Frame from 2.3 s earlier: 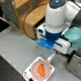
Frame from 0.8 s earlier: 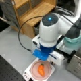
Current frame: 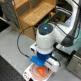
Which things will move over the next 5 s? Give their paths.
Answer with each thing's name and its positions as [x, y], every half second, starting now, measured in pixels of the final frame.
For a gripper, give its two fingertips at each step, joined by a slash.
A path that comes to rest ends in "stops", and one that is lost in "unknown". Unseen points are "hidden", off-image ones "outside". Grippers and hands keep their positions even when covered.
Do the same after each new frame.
gripper: [39, 62]/[49, 69] [37, 63]/[47, 70] [37, 63]/[46, 70] [37, 64]/[47, 71] [31, 68]/[41, 76] [30, 69]/[39, 77] [32, 68]/[42, 75] [35, 66]/[45, 74] [35, 66]/[45, 74] [37, 66]/[46, 73] [37, 66]/[47, 73]

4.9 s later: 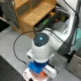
gripper: [37, 66]/[47, 73] [37, 66]/[47, 73] [37, 66]/[45, 72] [39, 67]/[43, 71] [39, 67]/[43, 70] [39, 67]/[43, 70] [40, 66]/[43, 68] [40, 66]/[43, 68] [38, 64]/[45, 70] [37, 64]/[47, 71] [37, 64]/[47, 71]

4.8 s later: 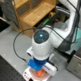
orange toy carrot: [40, 71] [40, 71] [40, 71] [40, 71] [40, 71] [41, 71] [41, 71] [41, 70] [41, 70] [40, 69] [41, 65]
pink pan with white handle: [41, 69] [41, 69] [41, 69] [41, 69] [41, 69] [41, 69] [41, 69] [40, 68] [40, 67] stops
gripper: [37, 64]/[47, 71] [37, 64]/[47, 72] [37, 65]/[47, 72] [37, 65]/[47, 72] [37, 65]/[47, 72] [37, 65]/[47, 72] [37, 66]/[47, 73] [37, 68]/[44, 73] [39, 69]/[43, 72] [39, 68]/[43, 71] [40, 65]/[44, 68]

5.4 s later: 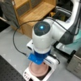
orange toy carrot: [41, 61] [42, 59] [43, 57] [44, 57] [46, 56] [47, 53] [54, 44] [58, 39] [66, 35] [72, 33] [71, 35]
gripper: [41, 60]/[45, 63] [42, 58]/[46, 61] [43, 56]/[45, 61] [42, 56]/[44, 61] [45, 54]/[43, 59] [46, 51]/[42, 55] [53, 41]/[50, 44] [57, 37]/[54, 39] [66, 32]/[63, 34] [71, 30]/[69, 33] [72, 29]/[69, 32]

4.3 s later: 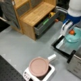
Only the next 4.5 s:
orange toy carrot: [72, 32] [71, 34] [71, 36] [70, 37] stops
gripper: [70, 30]/[68, 33] [72, 29]/[69, 32] [73, 29]/[69, 33] [73, 28]/[68, 34] [74, 28]/[70, 34] [69, 26]/[71, 33] [62, 28]/[66, 34] [59, 28]/[67, 34] [58, 28]/[68, 33] [58, 28]/[67, 33]

